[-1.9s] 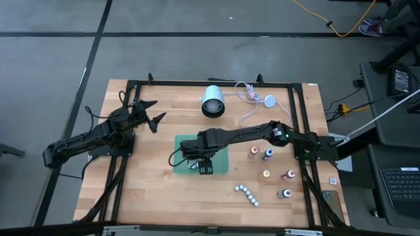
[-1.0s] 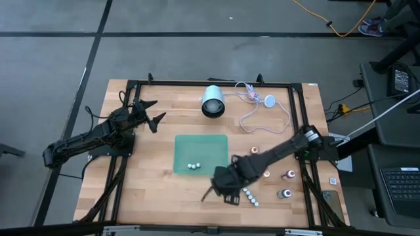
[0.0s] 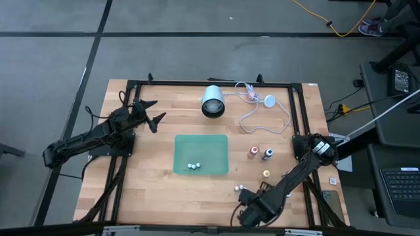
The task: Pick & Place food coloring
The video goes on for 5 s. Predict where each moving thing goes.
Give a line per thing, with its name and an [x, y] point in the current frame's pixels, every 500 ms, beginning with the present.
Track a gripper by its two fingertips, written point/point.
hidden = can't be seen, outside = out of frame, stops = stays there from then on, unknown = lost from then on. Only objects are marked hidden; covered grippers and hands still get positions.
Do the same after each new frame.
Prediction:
robot's right gripper: [254, 211]/[259, 201] [254, 209]/[258, 200] [255, 207]/[258, 202] [255, 208]/[257, 205] [253, 207]/[254, 203] [240, 183]/[240, 180] [225, 166]/[225, 164] [210, 163]/[211, 160] [204, 163]/[204, 161] stops

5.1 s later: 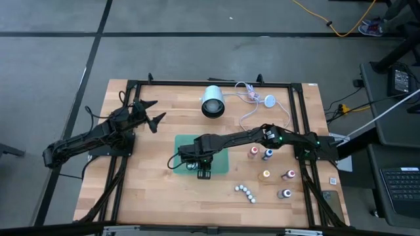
robot's right gripper: [204, 166]/[205, 161] [204, 166]/[204, 158] [203, 167]/[204, 155] [216, 174]/[219, 162] [233, 193]/[238, 182] [248, 206]/[254, 195] [252, 205]/[258, 195] [250, 207]/[255, 197] [250, 206]/[254, 200] [252, 202]/[253, 199] [256, 204]/[257, 201]

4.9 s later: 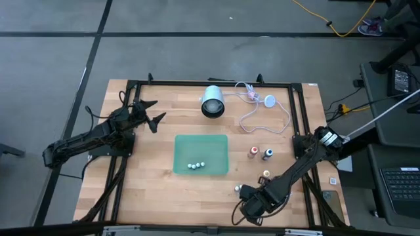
robot's right gripper: [255, 204]/[256, 201] [251, 191]/[251, 188] [234, 168]/[234, 165] [213, 161]/[213, 158] [209, 164]/[209, 161] [210, 166]/[210, 163] [208, 166]/[208, 162] [208, 166]/[208, 162] [208, 166]/[209, 162] [208, 167]/[209, 160] [205, 165]/[207, 156]

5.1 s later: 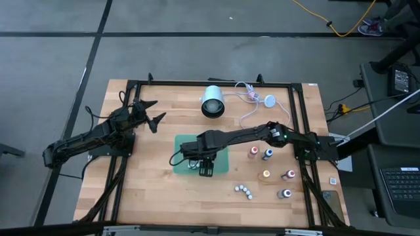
robot's right gripper: [207, 164]/[208, 155] [213, 173]/[215, 161] [239, 192]/[244, 181] [246, 202]/[252, 191] [246, 203]/[253, 193] [248, 203]/[252, 195] [248, 200]/[250, 196] [250, 202]/[252, 199] [244, 196]/[245, 192] [224, 172]/[225, 168] [210, 165]/[211, 162]

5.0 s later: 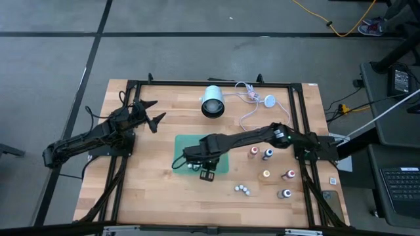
robot's right gripper: [210, 165]/[211, 162] [212, 166]/[213, 163] [210, 166]/[211, 163] [210, 167]/[211, 163] [210, 167]/[212, 161] [210, 163]/[212, 156] [214, 176]/[217, 165] [234, 197]/[240, 185] [245, 198]/[251, 187] [243, 199]/[250, 189] [245, 198]/[248, 191]

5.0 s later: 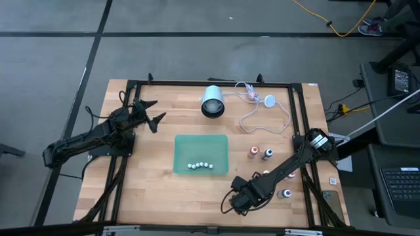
robot's right gripper: [245, 198]/[248, 191] [245, 195]/[246, 193] [244, 193]/[245, 190] [229, 171]/[229, 168] [218, 166]/[218, 163] [215, 168]/[215, 165] [214, 167]/[215, 163] [215, 168]/[216, 164] [214, 169]/[215, 164] [214, 169]/[216, 160] [215, 175]/[217, 165]

